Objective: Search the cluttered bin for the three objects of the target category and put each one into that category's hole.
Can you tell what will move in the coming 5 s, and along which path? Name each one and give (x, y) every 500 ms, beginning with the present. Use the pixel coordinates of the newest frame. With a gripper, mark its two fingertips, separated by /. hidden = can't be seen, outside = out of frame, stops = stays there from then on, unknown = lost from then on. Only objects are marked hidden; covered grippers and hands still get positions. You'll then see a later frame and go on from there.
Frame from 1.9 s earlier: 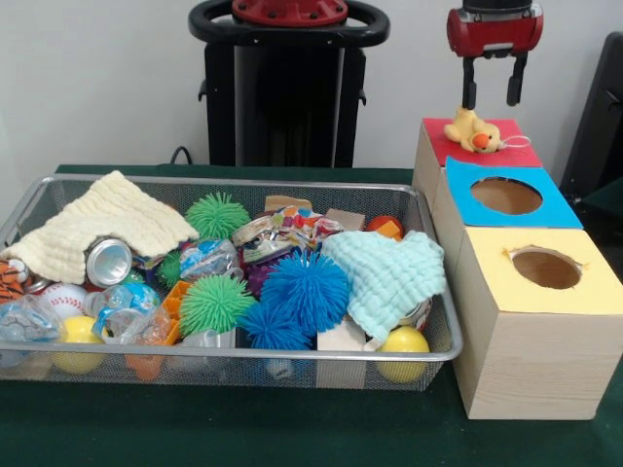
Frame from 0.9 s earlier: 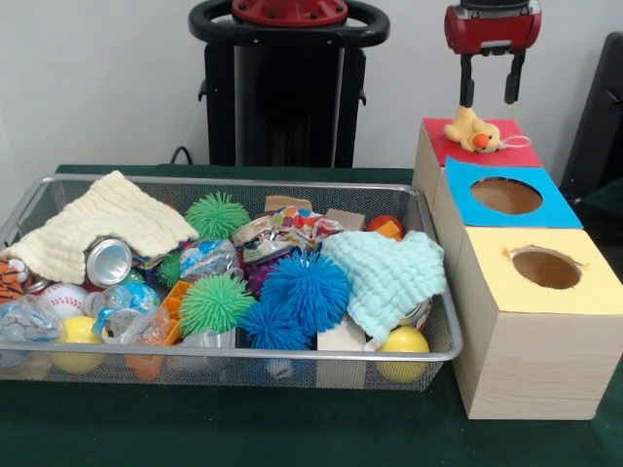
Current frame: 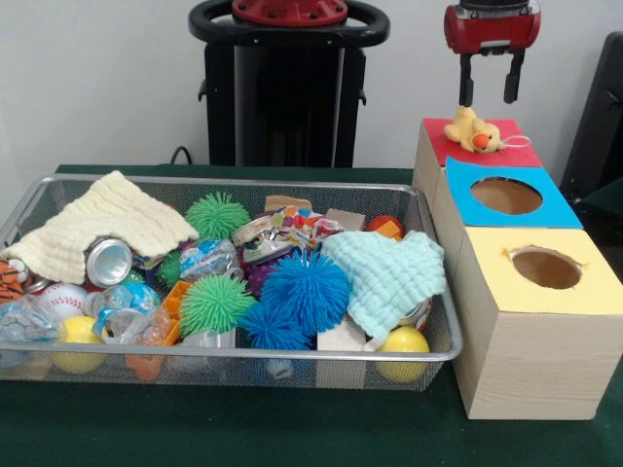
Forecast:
black two-finger gripper: (466, 105)/(510, 102) (476, 104)/(499, 103) (480, 103)/(497, 103) (483, 104)/(496, 104) (480, 110)/(492, 110) (472, 118)/(483, 119) (466, 121)/(477, 122) (471, 112)/(482, 113) (471, 107)/(483, 107) stops

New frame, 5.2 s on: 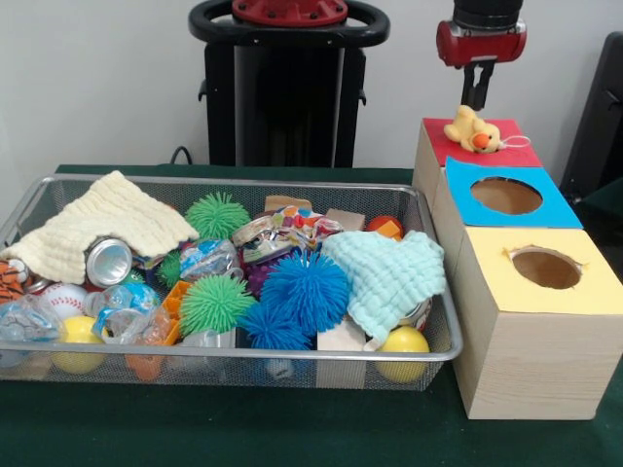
black two-finger gripper: (466, 109)/(478, 109) (467, 104)/(480, 104) (471, 113)/(484, 112) (474, 124)/(487, 124) (478, 126)/(490, 126) (479, 127)/(491, 127) (478, 129)/(491, 129) (481, 138)/(493, 138) (482, 153)/(494, 153) (474, 152)/(486, 152) (464, 145)/(476, 145)

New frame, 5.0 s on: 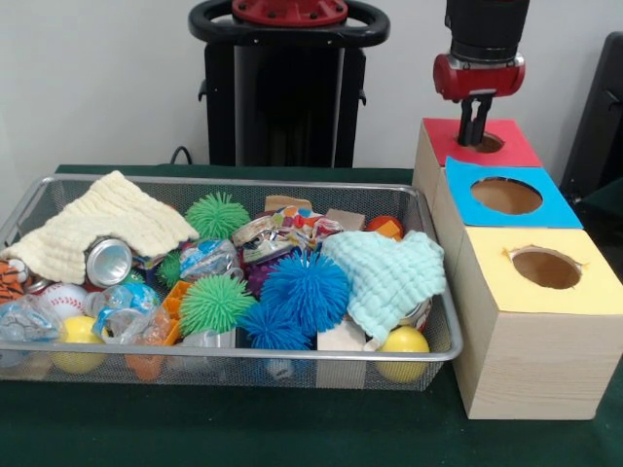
black two-finger gripper: (464, 145)/(476, 145) (457, 124)/(470, 124) (452, 115)/(465, 115) (447, 122)/(467, 121) (436, 127)/(487, 125) (439, 128)/(491, 125) (419, 133)/(472, 129) (384, 143)/(440, 139) (371, 172)/(428, 169) (352, 186)/(413, 180) (327, 185)/(391, 176)

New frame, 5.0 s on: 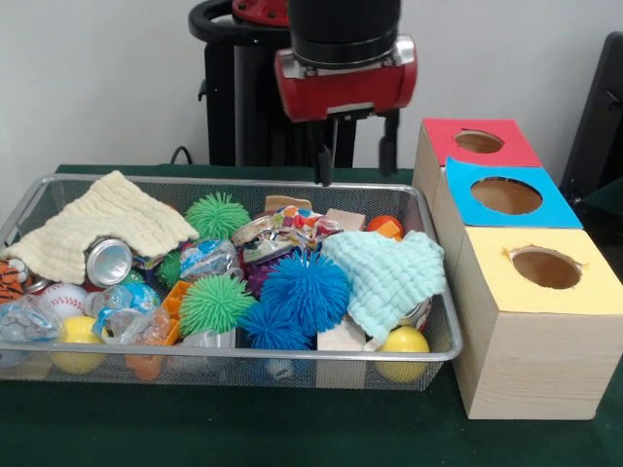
black two-finger gripper: (324, 185)/(388, 175) (240, 198)/(307, 188) (168, 222)/(235, 212) (105, 240)/(172, 229) (60, 260)/(128, 243) (21, 280)/(90, 256) (0, 268)/(55, 242) (0, 242)/(28, 216) outside outside outside

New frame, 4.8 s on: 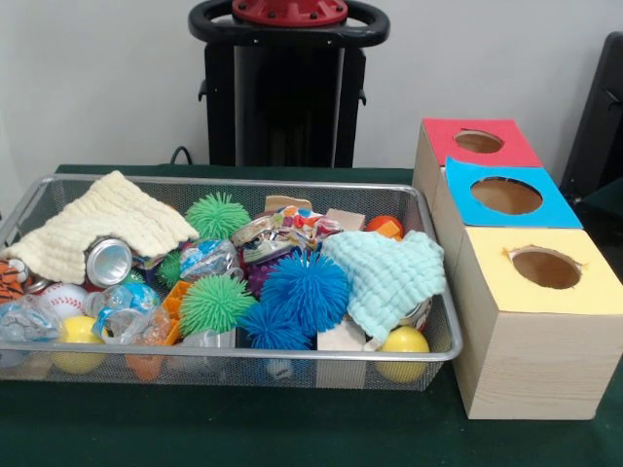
black two-finger gripper: outside (4, 242)/(61, 218) (23, 245)/(78, 220) (25, 250)/(79, 226) (30, 258)/(83, 233) (23, 268)/(77, 242) (6, 273)/(47, 247) (0, 273)/(20, 246) (0, 292)/(11, 265) (0, 308)/(38, 285) (13, 294)/(62, 270)

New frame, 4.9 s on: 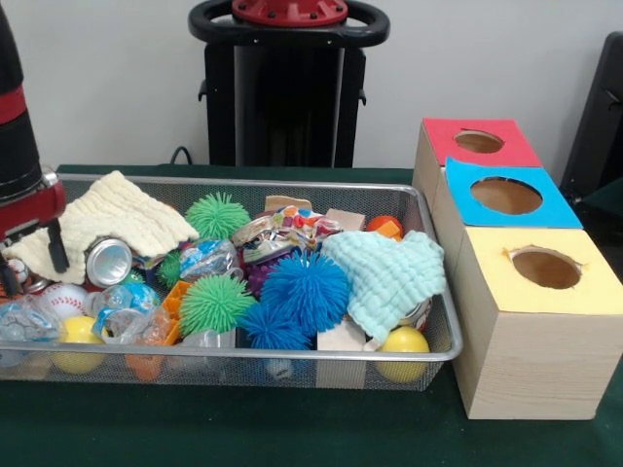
crushed clear plastic bottle: (26, 321) (26, 321) (26, 321) (43, 323) (51, 322) (30, 321) (11, 318) (10, 320) (14, 319) (36, 318) (48, 320)
yellow tennis ball: (78, 345) (78, 345) (78, 345) (91, 343) (94, 341) (90, 339) (90, 339) (90, 339) (90, 339) (91, 339) (96, 340)
crushed bottle with blue label: (128, 314) (128, 314) (128, 314) (139, 314) stops
black two-finger gripper: (13, 296)/(62, 271) (13, 289)/(62, 266) (14, 305)/(67, 286) (30, 312)/(85, 296) (30, 309)/(82, 289) (6, 308)/(51, 284) (0, 310)/(14, 284) (0, 313)/(4, 286) (0, 313)/(17, 285) (3, 313)/(46, 284) (19, 319)/(62, 288)

